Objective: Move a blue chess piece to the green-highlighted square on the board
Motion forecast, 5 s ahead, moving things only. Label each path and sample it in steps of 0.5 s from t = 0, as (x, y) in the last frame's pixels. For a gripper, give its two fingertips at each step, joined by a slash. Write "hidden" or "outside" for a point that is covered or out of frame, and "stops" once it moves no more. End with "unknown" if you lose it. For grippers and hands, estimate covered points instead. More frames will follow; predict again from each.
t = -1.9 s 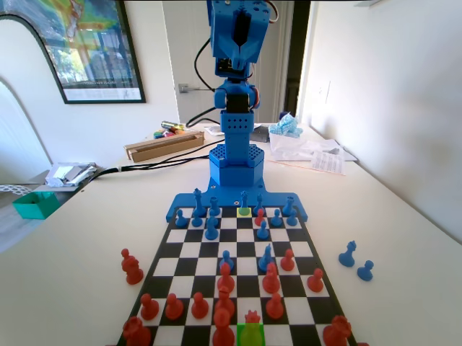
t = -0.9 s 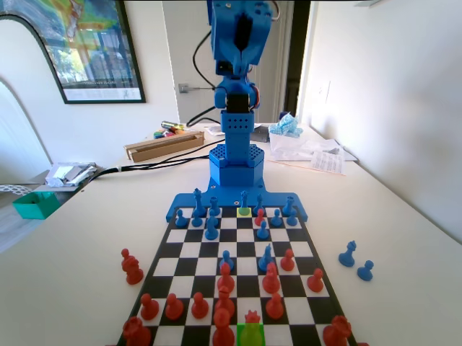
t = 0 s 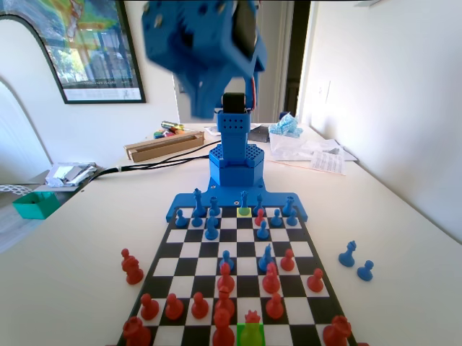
gripper: (194, 155)/(194, 155) (195, 244)/(196, 245) (230, 288)/(243, 298) (243, 316)/(260, 331) (243, 324)/(259, 338) (250, 338)/outside (249, 336)/outside (245, 338)/outside (247, 342)/outside (247, 343)/outside (247, 345)/outside

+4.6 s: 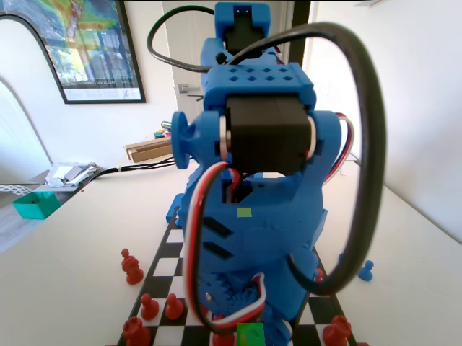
red chess queen: (251, 332) (251, 332) (243, 311) (199, 228) (124, 192) (130, 210) (136, 228) (142, 239) (146, 247) stops
gripper: (247, 343)/outside outside (250, 344)/outside (199, 240)/(204, 243) (115, 196)/(116, 198) (111, 213)/(111, 215) (131, 237)/(132, 239) (139, 247)/(139, 249) (141, 256)/(142, 259) (145, 255)/(148, 261) (146, 252)/(150, 260)

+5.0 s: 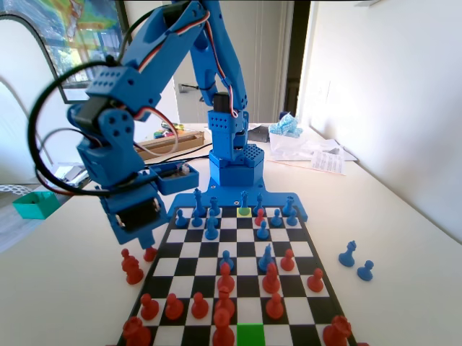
gripper: (146, 252)/(150, 260) (145, 222)/(156, 232) (229, 196)/(242, 200) (237, 205)/(247, 208) (236, 202)/(245, 206) (228, 198)/(235, 203) (229, 196)/(234, 202) (234, 196)/(240, 200) (243, 203)/(249, 207) (241, 207)/(247, 211) (239, 208)/(245, 213)

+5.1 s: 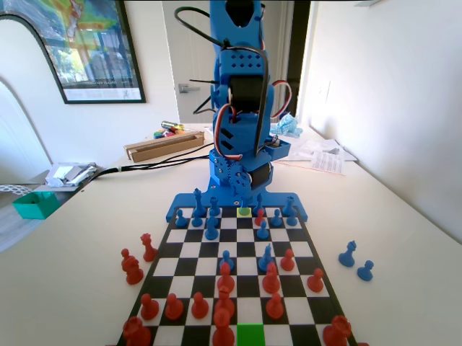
blue chess queen: (244, 204) (243, 203) (241, 209) (240, 214) (240, 247) (260, 278) (265, 314) hidden hidden hidden (251, 332)
gripper: (239, 209)/(244, 213) (239, 210)/(241, 211) (237, 209)/(239, 211) (234, 218)/(237, 220) (234, 254)/(238, 257) (252, 287)/(257, 290) (257, 321)/(263, 324) (257, 329)/(262, 332) (254, 331)/(259, 334) (244, 331)/(249, 335) (245, 337)/outside

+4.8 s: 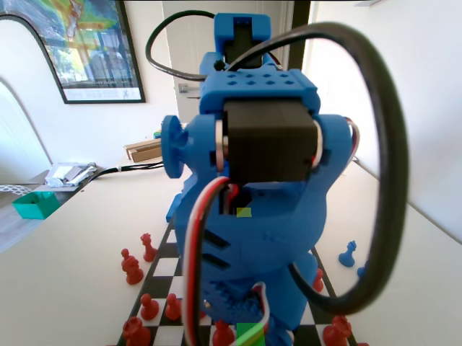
gripper: (245, 337)/(253, 343) (245, 337)/outside (259, 323)/(279, 337) (266, 268)/(290, 277) (243, 161)/(248, 161) (235, 94)/(235, 94) (230, 82)/(230, 82) (231, 95)/(231, 95) (230, 94)/(230, 94) (230, 85)/(230, 85) (230, 85)/(230, 85)

